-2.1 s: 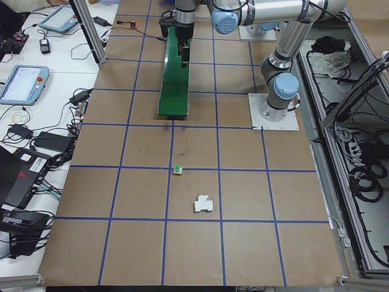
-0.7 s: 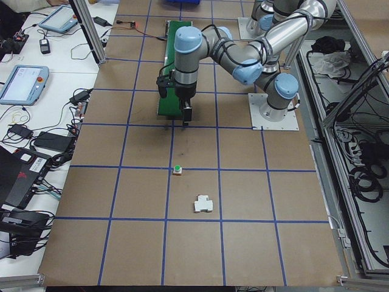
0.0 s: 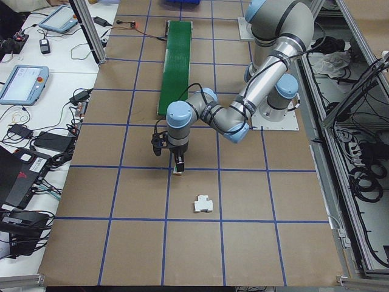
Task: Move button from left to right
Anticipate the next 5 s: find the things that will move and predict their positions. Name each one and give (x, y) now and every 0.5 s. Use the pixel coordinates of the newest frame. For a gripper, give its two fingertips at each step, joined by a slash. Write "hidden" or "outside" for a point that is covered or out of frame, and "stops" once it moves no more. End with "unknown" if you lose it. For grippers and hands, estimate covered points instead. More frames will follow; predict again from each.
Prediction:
green push button with white base: (177, 170) (177, 170) (177, 170) (177, 170) (177, 171) (173, 150) (165, 114) (163, 98) (166, 99) (169, 100) (171, 101)
black two-finger gripper: (180, 172)/(177, 158) (180, 178)/(177, 163) (179, 182)/(176, 167) (179, 183)/(176, 169) (178, 179)/(176, 170) (173, 156)/(172, 151) (165, 120)/(165, 115) (164, 104)/(163, 99) (167, 104)/(166, 98) (169, 106)/(167, 99) (171, 109)/(169, 99)

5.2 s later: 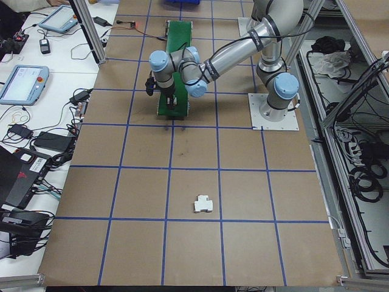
green push button with white base: (172, 101) (173, 93) (174, 86) (175, 78) (175, 71) (176, 64) (176, 56) (177, 52) hidden hidden hidden
black two-finger gripper: (171, 109)/(170, 99) (177, 99)/(174, 88) (182, 88)/(179, 77) (185, 81)/(181, 69) stops

